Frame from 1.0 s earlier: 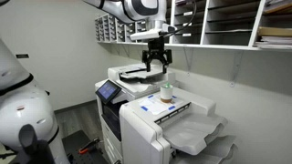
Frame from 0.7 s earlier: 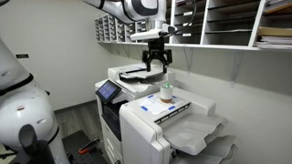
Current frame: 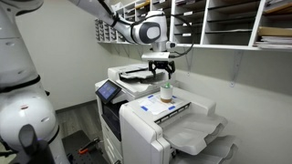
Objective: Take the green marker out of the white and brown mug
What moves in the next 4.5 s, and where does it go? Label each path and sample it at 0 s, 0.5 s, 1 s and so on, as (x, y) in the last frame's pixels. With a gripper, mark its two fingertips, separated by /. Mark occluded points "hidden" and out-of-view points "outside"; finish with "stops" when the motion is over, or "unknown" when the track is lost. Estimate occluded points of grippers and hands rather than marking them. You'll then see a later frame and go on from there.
green marker: (167, 92) (167, 92) (167, 92) (167, 92) (167, 92) (166, 91) (164, 82) (160, 90) (162, 105) (162, 106)
gripper: (170, 78)/(156, 77) (170, 84)/(161, 83) (171, 87)/(167, 86) (170, 88)/(165, 87) (169, 89)/(166, 89) (169, 85)/(167, 84) (165, 75)/(163, 75) (162, 89)/(159, 89) (164, 103)/(161, 104) (165, 102)/(161, 103)

